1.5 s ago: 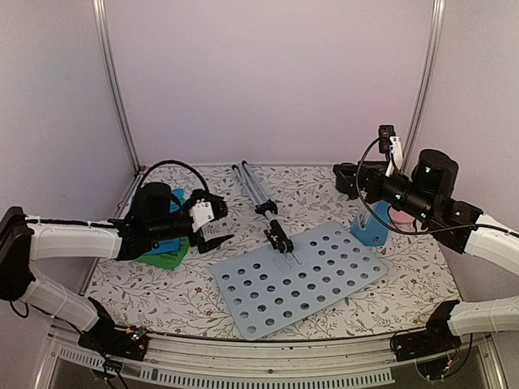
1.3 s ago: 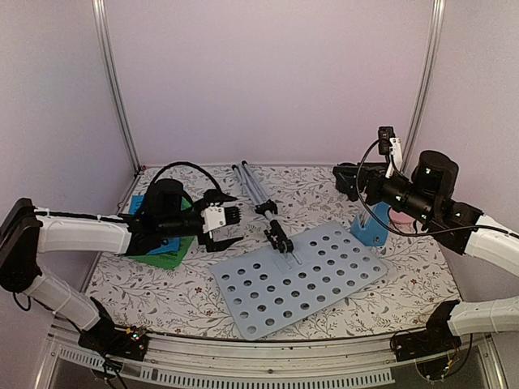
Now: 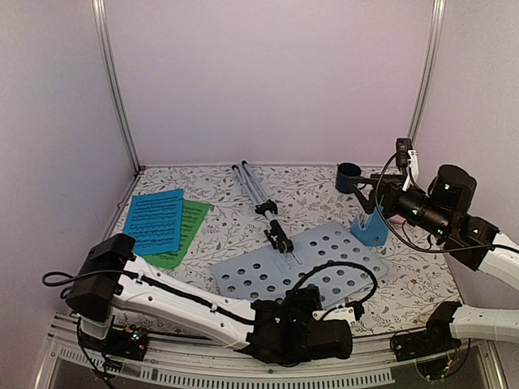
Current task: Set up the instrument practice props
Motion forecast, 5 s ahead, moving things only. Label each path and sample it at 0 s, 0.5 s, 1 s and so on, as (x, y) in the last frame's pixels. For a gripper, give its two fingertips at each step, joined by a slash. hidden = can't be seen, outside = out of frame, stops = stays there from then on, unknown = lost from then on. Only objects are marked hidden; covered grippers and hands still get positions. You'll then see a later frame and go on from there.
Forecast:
white perforated music stand: (291, 264) (291, 263) (289, 255) (286, 232) (280, 210) (279, 193) (279, 175) (284, 187) (285, 204) (283, 214) (274, 191)
robot's left gripper: (312, 288)/(320, 319) (308, 293)/(310, 303) (301, 291)/(301, 292) (291, 256)/(291, 257) (289, 221)/(289, 222) (267, 184)/(268, 186) (238, 178)/(238, 181) (231, 196)/(231, 199) (219, 204)/(220, 207) (217, 205)/(217, 207) (157, 105)/(189, 159)
robot's right gripper: (349, 181)/(371, 177) (351, 185)/(373, 181) (362, 176)/(383, 174) (387, 158)/(412, 161) (378, 179)/(402, 178) (386, 181)/(406, 169) (355, 201)/(375, 173) (339, 194)/(354, 162) (338, 208)/(341, 183) (329, 210)/(329, 207) (329, 202)/(330, 201)

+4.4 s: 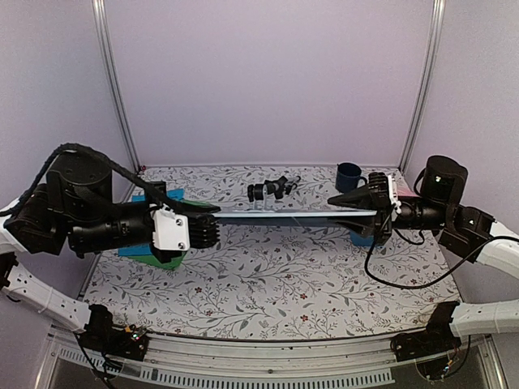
white perforated music stand: (285, 212) (277, 204) (266, 154) (270, 110) (281, 84) (288, 76) (290, 75) (290, 75) (294, 74) (289, 80) (287, 89)
robot's left gripper: (219, 210)/(219, 212) (181, 131)/(202, 180) (107, 79)/(153, 103) (113, 106)/(156, 113) (188, 175)/(216, 195) (227, 191)/(244, 204) (271, 172)/(286, 181) (280, 159)/(291, 164) (286, 149)/(293, 152) (287, 149)/(291, 151) (285, 156)/(289, 158)
robot's right gripper: (329, 218)/(329, 202) (329, 208)/(329, 206) (324, 175)/(324, 173) (317, 107)/(318, 106) (316, 80)/(316, 79) (322, 59)/(322, 59) (323, 56)/(324, 56) (324, 56)/(325, 56) (326, 55)/(327, 55) (332, 46)/(336, 46) outside

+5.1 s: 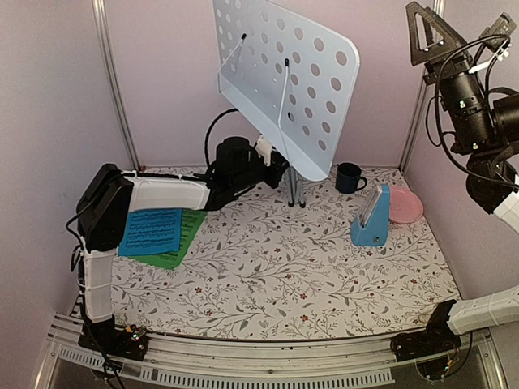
white perforated music stand: (289, 92) (281, 85) (274, 83) (274, 84) (273, 85) (271, 84) (260, 84) (245, 99) (241, 106) (248, 103) (257, 100)
robot's left gripper: (286, 156)/(289, 159) (275, 158)/(278, 161) (267, 163)/(271, 166) (267, 165)/(270, 167) (267, 166)/(270, 168) (266, 166)/(269, 168) (260, 167)/(263, 170) (254, 179)/(257, 181) (252, 184)/(254, 187) stops
robot's right gripper: (411, 4)/(425, 11) (378, 107)/(401, 102) (311, 185)/(328, 172) (279, 184)/(290, 173) (273, 181)/(279, 173) (275, 180)/(276, 179) (277, 183)/(278, 181) (282, 195)/(284, 193) (288, 200)/(289, 197) (280, 200)/(281, 198) (282, 199)/(283, 197)

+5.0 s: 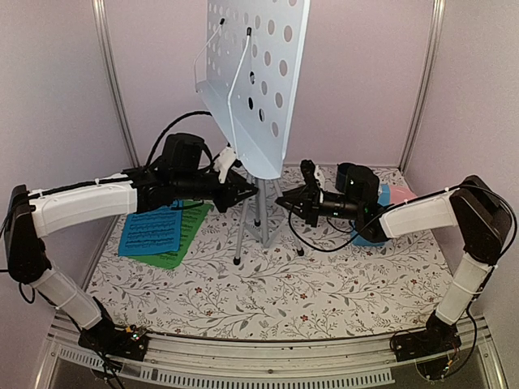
white perforated music stand: (255, 100) (292, 88) (286, 92) (284, 94) (282, 93) (283, 90) (283, 87) (277, 84) (272, 83) stops
robot's left gripper: (251, 185)/(254, 188) (246, 162)/(254, 171) (230, 187)/(239, 200) (247, 187)/(253, 201) (260, 194)/(266, 206) (257, 195)/(258, 197) (248, 188)/(250, 190) (243, 185)/(246, 189) (228, 191)/(239, 203) (253, 227)/(263, 238) (256, 236)/(258, 237)
robot's right gripper: (281, 199)/(282, 197) (295, 189)/(296, 187) (293, 191)/(294, 189) (291, 190)/(291, 188) (289, 189)/(290, 187) (290, 188)/(291, 185) (291, 179)/(292, 177) (286, 174)/(287, 172) stops

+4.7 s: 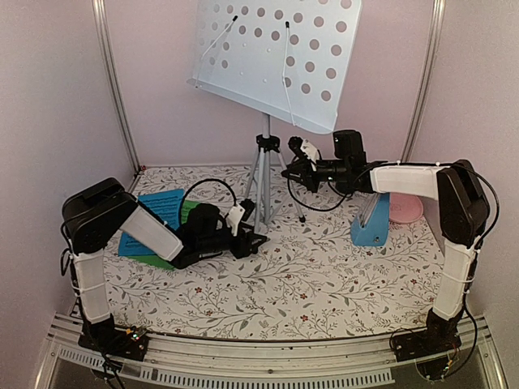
white perforated music stand: (272, 83) (272, 85) (271, 86) (270, 86) (270, 86) (273, 86) (267, 90) (262, 94) (261, 93) (262, 87) (263, 81)
robot's left gripper: (257, 231)/(266, 239) (254, 238)/(256, 240) (255, 239)/(257, 241) (255, 239)/(257, 241) (250, 242)/(252, 244) (245, 247)/(247, 248) (233, 257)/(235, 259) (229, 269)/(232, 271) (236, 263)/(238, 265) (246, 251)/(248, 252) (264, 251)/(267, 253)
robot's right gripper: (286, 173)/(287, 171) (285, 175)/(286, 172) (291, 210)/(298, 189) (292, 212)/(296, 202) (297, 210)/(298, 208) (303, 215)/(304, 213) (305, 221)/(306, 219) (304, 226)/(306, 223) (299, 215)/(300, 212) (294, 197)/(296, 195) (301, 191)/(303, 189)

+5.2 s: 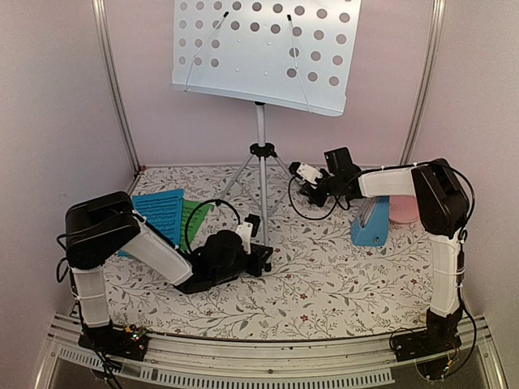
white perforated music stand: (264, 81) (256, 79) (269, 78) (285, 81) stops
robot's left gripper: (269, 251)/(271, 252) (280, 247)/(282, 248) (287, 246)/(290, 247) (294, 256)/(301, 258) (262, 265)/(275, 275) (222, 194)/(233, 206) (246, 177)/(251, 189) (249, 188)/(251, 193) (220, 182)/(230, 190) (159, 185)/(186, 185) (165, 178)/(192, 180)
robot's right gripper: (302, 191)/(303, 188) (300, 183)/(301, 180) (298, 185)/(304, 174) (294, 193)/(308, 174) (303, 196)/(322, 180) (302, 198)/(321, 190) (289, 207)/(306, 202) (284, 207)/(298, 204) (281, 204)/(299, 201) (301, 183)/(324, 182) (316, 184)/(339, 188)

